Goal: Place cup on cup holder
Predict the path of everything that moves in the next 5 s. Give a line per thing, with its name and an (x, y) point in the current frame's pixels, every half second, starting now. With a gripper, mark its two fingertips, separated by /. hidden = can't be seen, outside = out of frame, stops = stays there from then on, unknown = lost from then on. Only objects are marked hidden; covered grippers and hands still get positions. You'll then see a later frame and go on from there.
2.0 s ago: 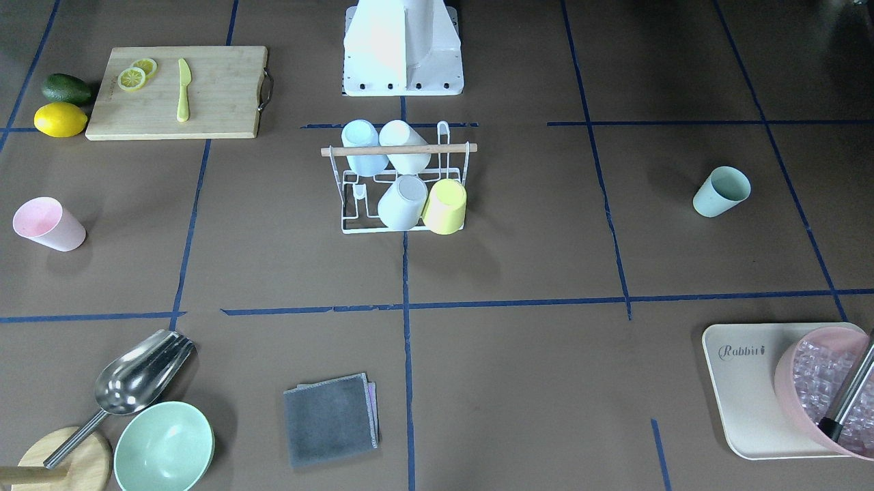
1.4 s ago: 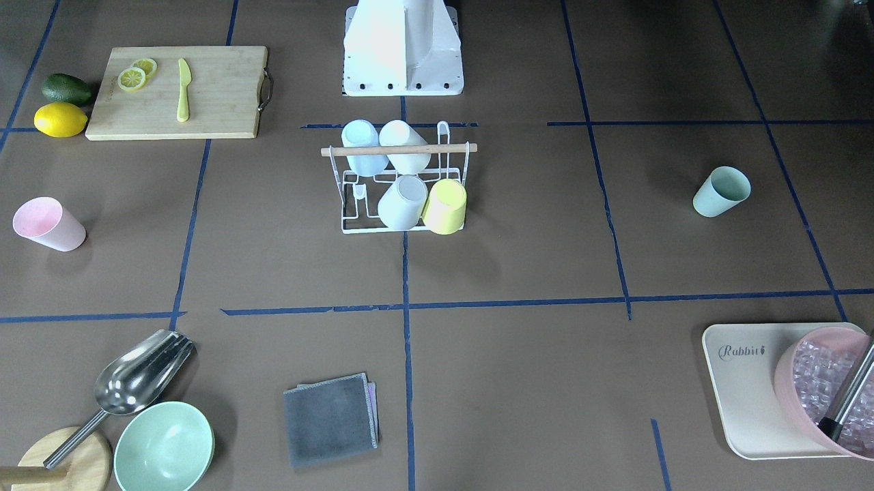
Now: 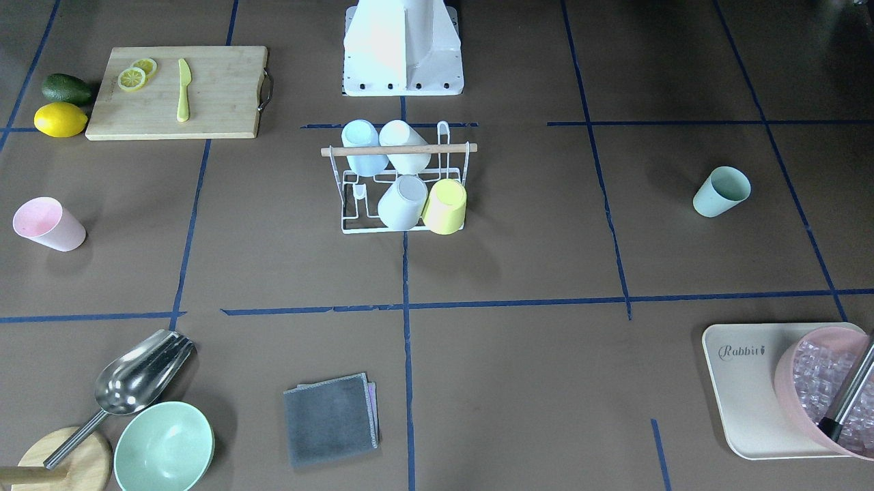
robot's left gripper: outside outside outside/(838, 185) (791, 219)/(739, 201) (766, 224)/(713, 205) (747, 232)/(698, 214) (736, 227)/(690, 210) (735, 225)/(691, 208) (740, 216)/(695, 202) (742, 211)/(697, 199) (745, 209)/(699, 198)
robot's right gripper: outside outside outside outside outside (88, 207)/(23, 231) (110, 209)/(57, 240) (97, 211)/(49, 247) (84, 207)/(39, 244) (87, 213)/(45, 250) (86, 216)/(44, 253)

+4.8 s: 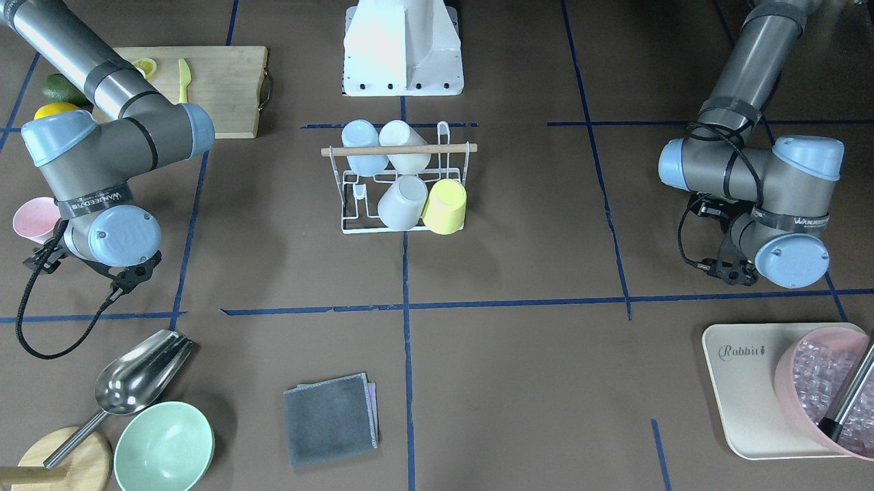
pink cup: (49, 224) (49, 224) (49, 224) (49, 224) (49, 224) (49, 224) (49, 223) (48, 222) (50, 219) (75, 229) (106, 242)
mint green cup: hidden hidden hidden hidden hidden hidden hidden hidden (658, 170) (622, 165) (582, 161)
robot's left gripper: (744, 211)/(699, 199) (740, 205)/(695, 196) (733, 197)/(689, 190) (734, 194)/(690, 187) (735, 193)/(691, 186) (728, 187)/(696, 182) (723, 182)/(691, 174) (702, 180)/(668, 165) (667, 189)/(632, 166) (628, 214)/(594, 186) (585, 203)/(552, 170)
robot's right gripper: (86, 215)/(44, 252) (86, 220)/(43, 256) (80, 221)/(37, 256) (79, 220)/(34, 253) (80, 216)/(35, 249) (78, 213)/(33, 245) (77, 209)/(32, 240) (76, 205)/(31, 236) (74, 204)/(33, 234) (62, 207)/(28, 232) (83, 218)/(48, 245)

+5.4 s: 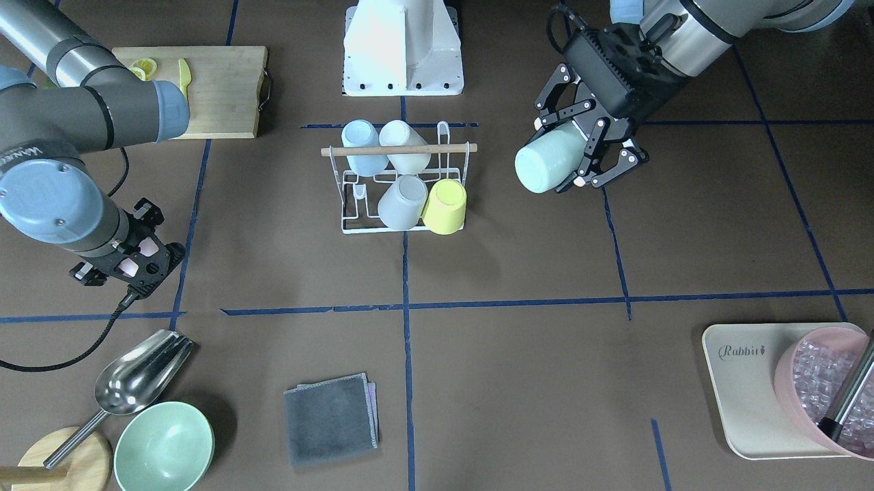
pink cup: (128, 252) (194, 226) (260, 199) (326, 172) (340, 173) (347, 176) (353, 177) (359, 177) (362, 177) stops
mint green cup: (552, 158) (531, 133) (510, 108) (488, 83) (477, 98) (468, 106) (462, 101) (457, 97) (452, 105) (447, 114) (445, 123)
robot's left gripper: (558, 192)/(530, 154) (513, 167)/(494, 130) (460, 126)/(442, 95) (479, 103)/(461, 74) (473, 135)/(457, 104) (454, 122)/(439, 91) (445, 113)/(431, 82) (447, 118)/(433, 88) (446, 132)/(430, 101) (440, 137)/(425, 108) (440, 141)/(424, 111)
robot's right gripper: (150, 237)/(121, 268) (222, 246)/(192, 281) (291, 219)/(264, 261) (360, 166)/(340, 207) (365, 168)/(347, 207) (378, 164)/(361, 201) (385, 162)/(367, 198) (386, 170)/(367, 206) (386, 177)/(367, 211) (391, 172)/(373, 206) (392, 169)/(374, 204)

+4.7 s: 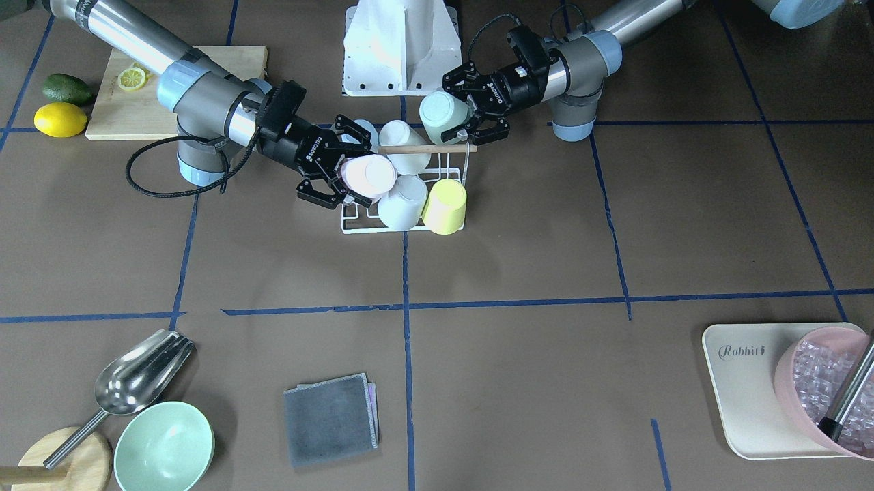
pink cup: (366, 177) (362, 186) (358, 194) stops
mint green cup: (445, 117) (445, 126) (444, 134) stops
robot's left gripper: (439, 139)/(423, 110) (444, 142)/(426, 108) (452, 142)/(429, 100) (451, 122)/(425, 78) (489, 111)/(453, 69) (527, 114)/(486, 80) (582, 134)/(537, 105) (662, 166)/(611, 141) (740, 215)/(687, 197) (817, 225)/(763, 218) outside/(857, 182)
robot's right gripper: (392, 170)/(374, 205) (391, 169)/(373, 205) (389, 163)/(364, 210) (373, 155)/(341, 204) (262, 197)/(208, 237) (92, 227)/(29, 241) outside outside outside stops

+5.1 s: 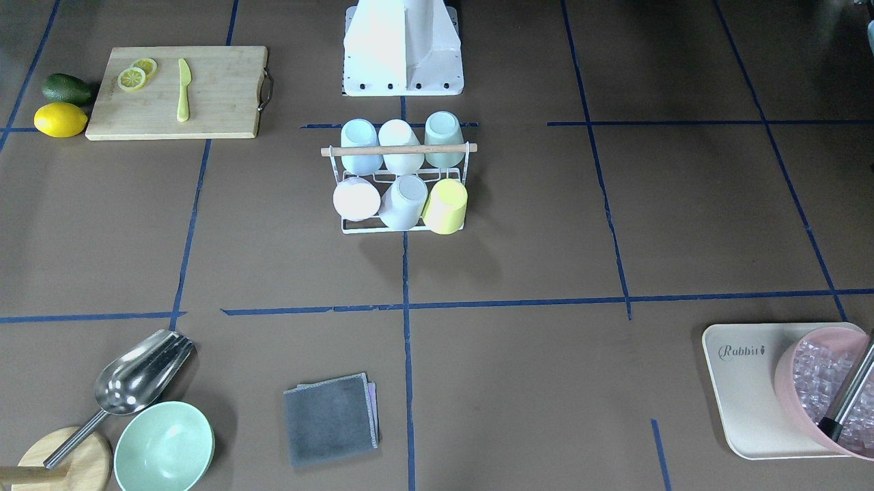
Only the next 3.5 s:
robot's left gripper: outside/(871, 175) outside outside outside stops

